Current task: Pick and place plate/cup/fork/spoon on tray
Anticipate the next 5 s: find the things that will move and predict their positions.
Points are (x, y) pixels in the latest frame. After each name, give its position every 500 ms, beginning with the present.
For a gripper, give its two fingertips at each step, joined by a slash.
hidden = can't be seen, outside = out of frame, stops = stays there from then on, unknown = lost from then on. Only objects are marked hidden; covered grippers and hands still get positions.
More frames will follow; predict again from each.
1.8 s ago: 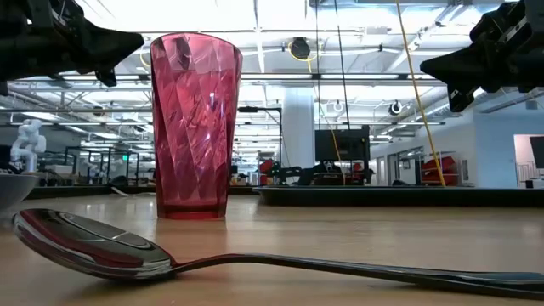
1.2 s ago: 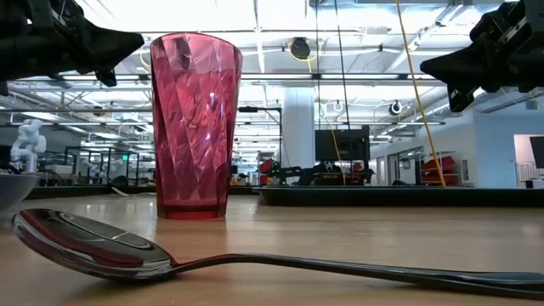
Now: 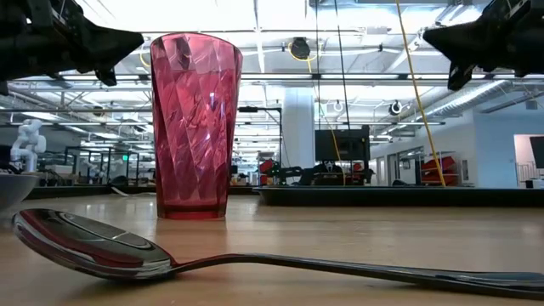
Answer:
robot's left gripper: (144, 39)/(143, 37) (141, 28)/(140, 26) (147, 43)/(147, 41) outside (195, 31)/(196, 31) (211, 74)/(211, 74) (203, 92)/(202, 94) (189, 103)/(187, 103) (207, 71)/(200, 67) (198, 22)/outside (202, 44)/(187, 27)
robot's right gripper: (425, 45)/(425, 45) (427, 31)/(427, 31) (428, 22)/(428, 22) outside (346, 21)/(346, 22) (391, 138)/(390, 138) (397, 147)/(394, 148) (434, 177)/(427, 180) (450, 197)/(442, 198) (444, 196)/(436, 196) (440, 197)/(433, 194)

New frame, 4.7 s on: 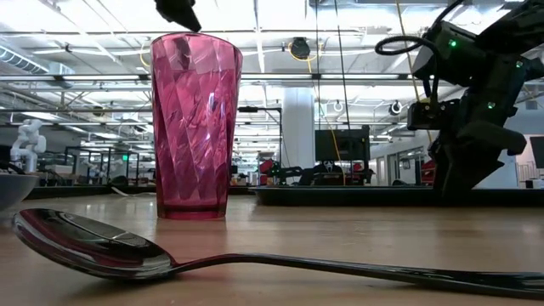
pink translucent cup: (196, 124) (196, 124) (196, 124) (196, 124) (196, 124) (195, 124) (192, 124) (189, 124) (185, 124) (172, 122) (159, 122)
dark green tray: (402, 196) (403, 196) (404, 195) (404, 195) (404, 196) (403, 197) (400, 200) (397, 203) (396, 204) (386, 203) (376, 202)
robot's left gripper: (201, 31)/(186, 10) (202, 44)/(187, 27) (198, 46)/(183, 30) (197, 47)/(181, 31) (196, 48)/(180, 32) (202, 51)/(189, 42) (214, 54)/(204, 47) (214, 58)/(205, 51) (214, 58)/(205, 52) (213, 58)/(205, 52) (210, 61)/(201, 54)
robot's right gripper: (442, 197)/(434, 195) (438, 196)/(434, 194) (435, 194)/(433, 193) (443, 193)/(440, 193) (458, 189)/(454, 190) (496, 185)/(489, 188) outside/(541, 192) outside outside (538, 205)/(521, 207) (503, 202)/(489, 203)

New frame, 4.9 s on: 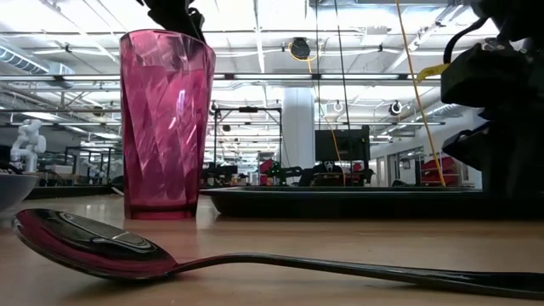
pink translucent cup: (165, 122) (134, 119) (103, 115) (97, 115) stops
dark green tray: (379, 202) (366, 202) (353, 202) stops
metal spoon: (264, 258) (264, 258) (264, 258) (264, 258) (264, 258) (264, 258) (264, 258) (264, 258) (264, 258) (264, 258) (286, 184)
robot's left gripper: (211, 60)/(202, 54) (208, 62)/(199, 55) (207, 62)/(198, 56) (205, 63)/(196, 57) (205, 64)/(196, 57) (204, 64)/(197, 57) (209, 62)/(206, 51) (199, 67)/(197, 57) (203, 65)/(201, 55) stops
robot's right gripper: (508, 202)/(494, 204) (474, 199)/(463, 200) (461, 203)/(449, 204) (452, 198)/(441, 200) (433, 156)/(418, 164) (415, 103)/(390, 123) (373, 65)/(338, 104) (328, 61)/(301, 112) (324, 162)/(305, 176) (336, 232)/(319, 225) (351, 237)/(350, 236)

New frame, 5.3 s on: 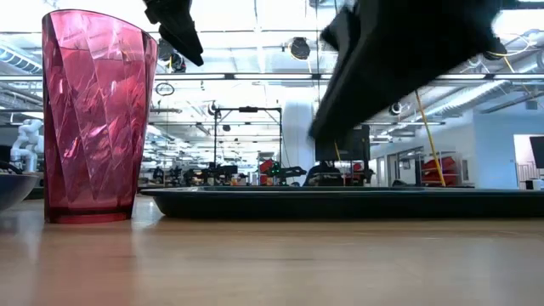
metal spoon: (302, 129) (377, 97) (421, 119) (439, 149) (446, 167) (445, 176) (444, 186) hidden hidden hidden hidden
robot's left gripper: (203, 65)/(201, 55) (204, 65)/(202, 54) (217, 56)/(221, 47) (241, 30)/(242, 17) outside outside outside outside outside stops
robot's right gripper: (333, 114)/(333, 114) (403, 91)/(403, 91) (421, 110)/(421, 110) (443, 145)/(443, 145) (444, 160)/(444, 160) (441, 176)/(441, 176) (444, 184)/(444, 184) (443, 188)/(443, 188) (445, 200)/(446, 200) (437, 199)/(449, 201) (433, 187)/(448, 190)

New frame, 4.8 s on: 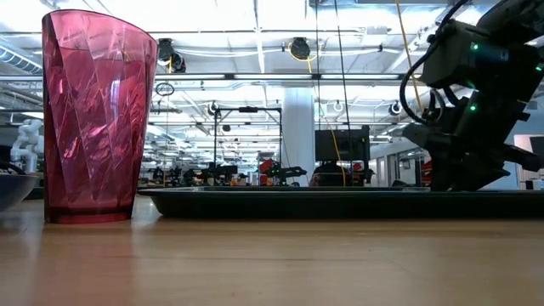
pink translucent cup: (97, 115) (94, 115) (94, 115) (94, 115) (94, 115) (95, 115) (95, 115) (95, 115) (116, 100) (143, 82) (173, 73)
robot's left gripper: outside outside outside outside outside outside (124, 46)/(118, 36) (121, 76)/(115, 69) (120, 87)/(117, 84) (119, 86)/(119, 86) (176, 54)/(176, 54)
robot's right gripper: (435, 193)/(451, 196) (435, 186)/(451, 189) (407, 151)/(419, 156) (340, 14)/(342, 21) (335, 25)/(339, 28) (336, 20)/(341, 24) (336, 18)/(340, 22) (335, 21)/(339, 26) (335, 25)/(339, 29) stops

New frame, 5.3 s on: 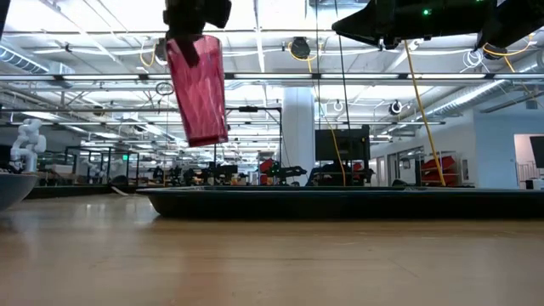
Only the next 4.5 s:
pink translucent cup: (199, 89) (214, 109) (233, 128) (226, 138) (224, 144) (230, 144) (231, 144) (233, 143) (235, 143) (238, 144)
robot's left gripper: (192, 69)/(192, 69) (202, 98)/(202, 98) (227, 104)/(227, 104) (221, 112)/(221, 112) (220, 116)/(220, 116) (224, 117)/(225, 116) (226, 115)/(226, 115) (228, 115)/(228, 114) (229, 115)/(230, 114) (232, 114)/(232, 113)
robot's right gripper: (334, 29)/(339, 33) (334, 30)/(339, 34) (334, 37)/(339, 40) (334, 41)/(339, 43) stops

